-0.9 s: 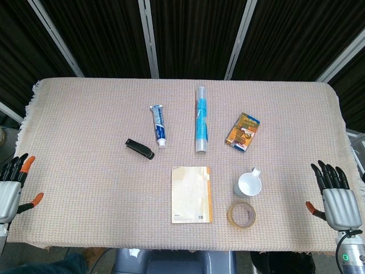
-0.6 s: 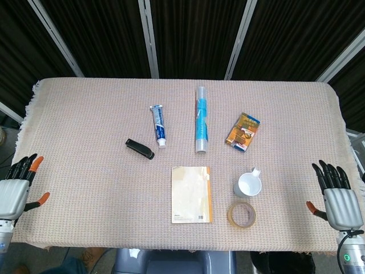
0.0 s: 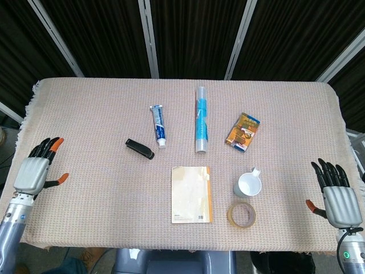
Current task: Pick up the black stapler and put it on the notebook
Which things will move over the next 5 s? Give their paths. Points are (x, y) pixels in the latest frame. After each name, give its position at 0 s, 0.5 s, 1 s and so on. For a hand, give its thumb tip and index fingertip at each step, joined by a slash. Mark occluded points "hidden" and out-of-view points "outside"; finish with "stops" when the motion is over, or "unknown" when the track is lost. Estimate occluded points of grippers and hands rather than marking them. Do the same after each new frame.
black stapler: (140, 149) (140, 149) (140, 149) (140, 149) (139, 148) (144, 151) (179, 156) (208, 170) (205, 181) (198, 187) (195, 189)
left robot hand: (67, 175)/(63, 139) (100, 154)/(100, 128) (128, 153)/(133, 129) (135, 154)/(138, 138) (139, 154)/(141, 143) (145, 155)/(145, 144) (179, 159)/(181, 148) (207, 173)/(212, 163) (204, 184)/(209, 173) (198, 190)/(203, 179) (194, 192)/(205, 179)
right robot hand: (307, 200)/(312, 163) (310, 197)/(317, 158) (313, 196)/(321, 157) (315, 197)/(325, 158) (316, 198)/(326, 159) (313, 198)/(322, 159) (319, 198)/(333, 159) (333, 202)/(354, 163) (341, 205)/(362, 166) (341, 207)/(364, 168) (340, 208)/(364, 170)

